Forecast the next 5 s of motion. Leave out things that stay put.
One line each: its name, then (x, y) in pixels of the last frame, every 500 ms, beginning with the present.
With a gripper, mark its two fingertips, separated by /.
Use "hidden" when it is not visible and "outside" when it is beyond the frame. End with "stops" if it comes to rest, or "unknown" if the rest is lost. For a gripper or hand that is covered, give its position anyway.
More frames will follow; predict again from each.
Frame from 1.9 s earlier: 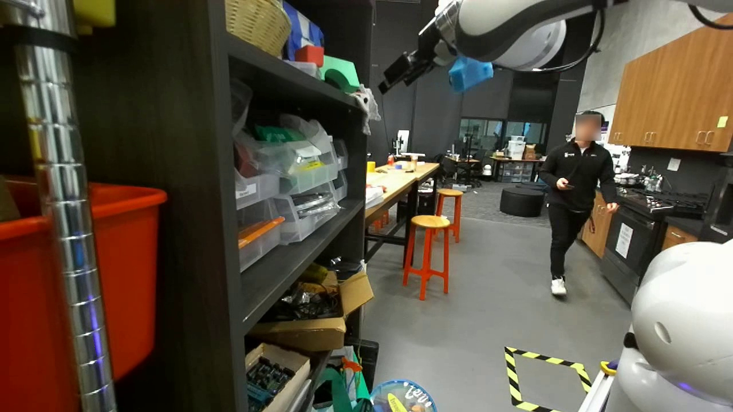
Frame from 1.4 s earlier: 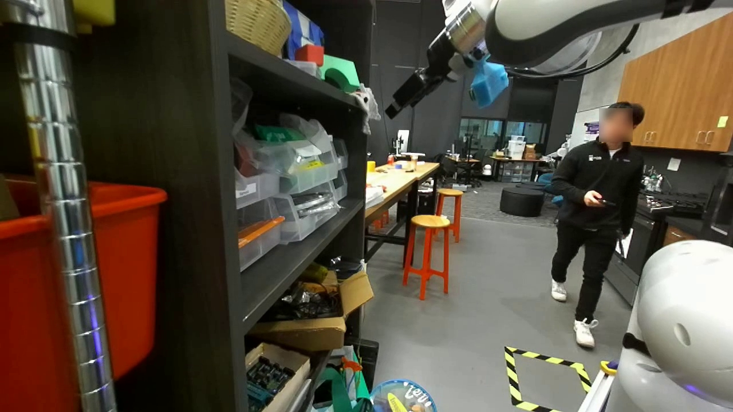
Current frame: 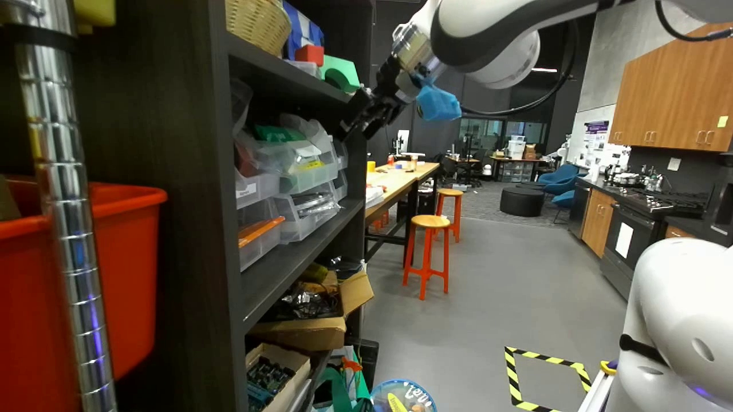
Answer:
gripper: (364, 138)/(339, 140) (361, 151)/(334, 148) (368, 173)/(340, 167) (361, 170)/(334, 161) (357, 162)/(330, 146) (358, 149)/(334, 127) (352, 141)/(330, 118) (350, 140)/(328, 117) stops

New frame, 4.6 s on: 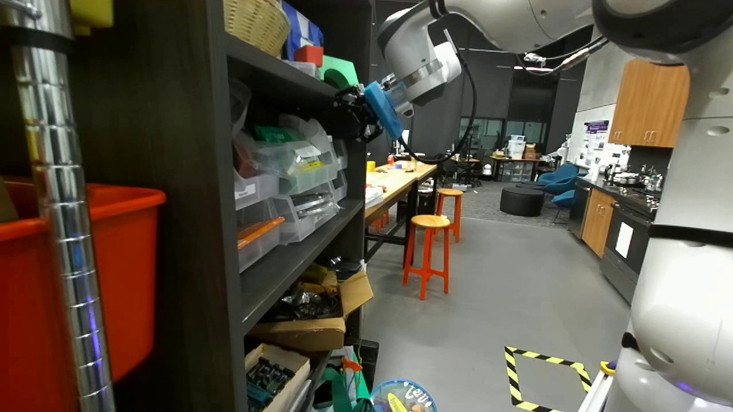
gripper: (347, 140)/(329, 114) (345, 142)/(328, 114) (343, 142)/(327, 114) (343, 144)/(327, 115) (342, 156)/(324, 127) (342, 159)/(326, 130) (336, 153)/(323, 124) (330, 152)/(317, 124) (326, 153)/(314, 125) (316, 145)/(309, 130) (312, 136)/(312, 135)

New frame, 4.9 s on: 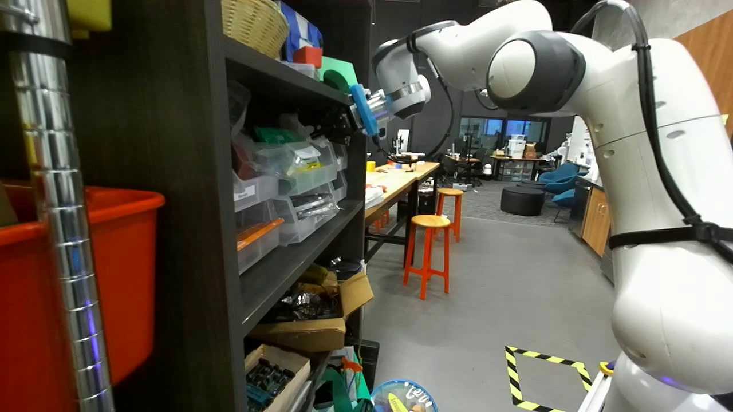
white paper towel: (305, 133) (307, 131) (323, 134) (371, 147) (380, 121) (386, 84) (378, 54) (355, 32) (338, 19) (322, 8) (308, 3)
gripper: (311, 137)/(310, 134) (319, 135)/(319, 134) (344, 135)/(344, 135) (376, 108)/(376, 107) (391, 82)/(391, 81) (402, 37)/(402, 36) outside outside outside outside outside

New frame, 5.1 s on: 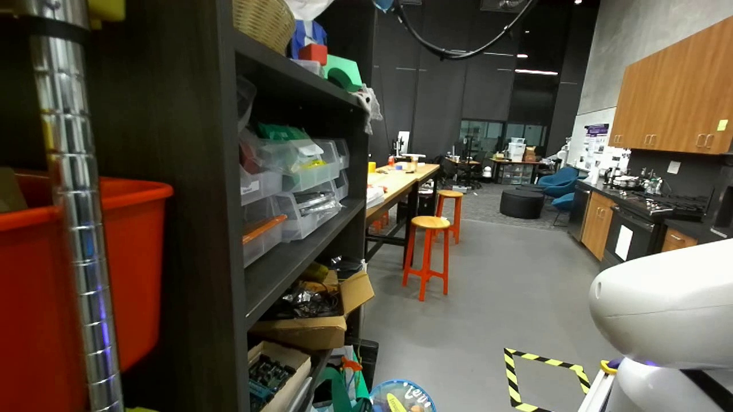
white paper towel: (306, 2) (307, 8) (308, 6) (313, 11) (314, 12) stops
gripper: outside outside outside outside outside outside outside outside outside (357, 44)/(327, 6) (349, 54)/(321, 12)

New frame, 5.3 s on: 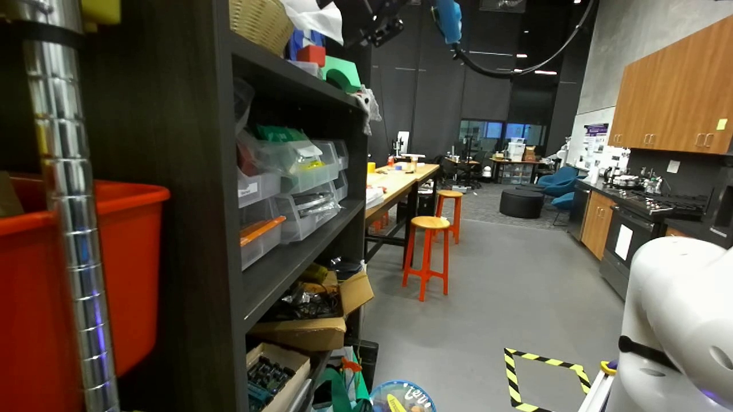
white paper towel: (310, 17) (308, 19) (297, 16) (291, 10) (286, 5) hidden hidden hidden hidden hidden (287, 8)
gripper: (343, 48)/(318, 9) (322, 31)/(313, 17) (300, 8)/(300, 8) outside outside outside (232, 3)/(231, 3) (241, 5)/outside outside outside outside

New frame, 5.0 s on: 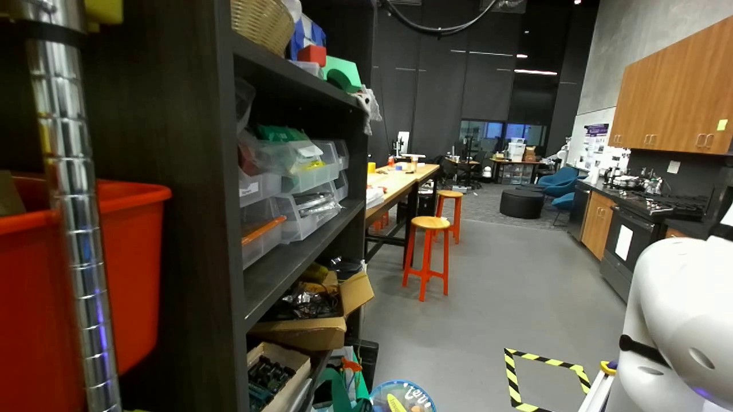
gripper: outside outside outside outside (357, 31)/outside (355, 67)/(332, 33) (350, 84)/(328, 52) (361, 106)/(341, 75) (376, 131)/(351, 106) (384, 148)/(355, 130) unknown

